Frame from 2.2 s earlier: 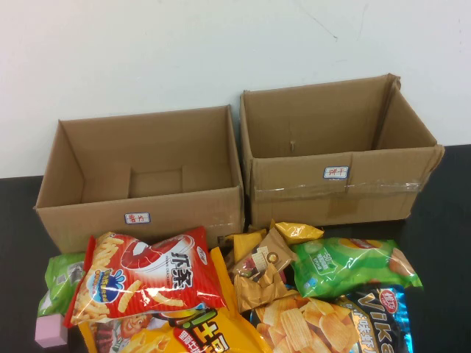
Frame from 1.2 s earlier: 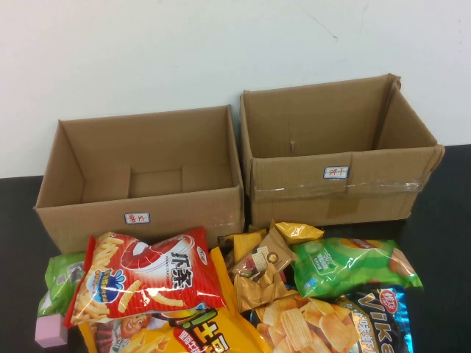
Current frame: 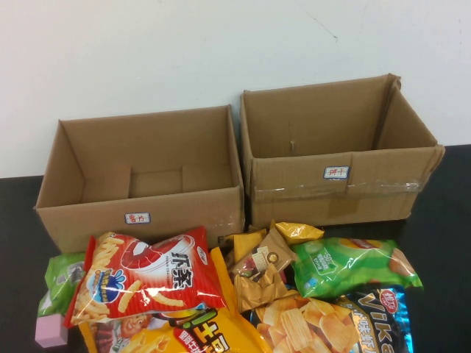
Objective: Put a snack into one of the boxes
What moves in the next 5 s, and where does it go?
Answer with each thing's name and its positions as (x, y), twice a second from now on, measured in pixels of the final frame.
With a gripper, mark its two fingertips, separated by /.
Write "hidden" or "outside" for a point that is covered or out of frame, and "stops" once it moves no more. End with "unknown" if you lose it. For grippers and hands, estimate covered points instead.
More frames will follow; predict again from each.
red shrimp cracker bag: (147, 277) (147, 277) (147, 277) (147, 277) (145, 278) (143, 273) (141, 263) (149, 131) (165, 134) (178, 154) (177, 152)
left gripper: outside outside outside (174, 275)/(199, 257) (170, 281)/(190, 269) (168, 272)/(182, 264) (169, 252)/(180, 243) (175, 126)/(181, 118) (178, 113)/(174, 96) outside outside

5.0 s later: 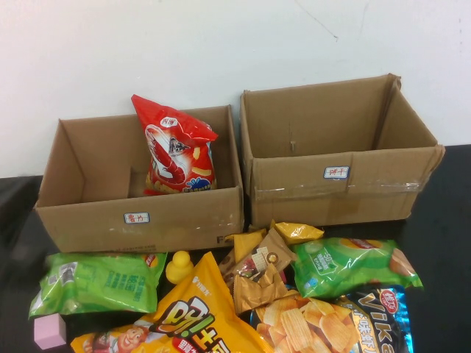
small gold snack packet: (261, 290) (261, 290) (261, 290) (261, 291) (266, 280) (294, 164) hidden hidden hidden hidden hidden
right gripper: outside outside (361, 281)/(344, 268) (299, 297)/(283, 287) (294, 294)/(280, 284) (313, 194)/(303, 184) (337, 117)/(332, 106) (380, 78)/(373, 57) outside outside outside

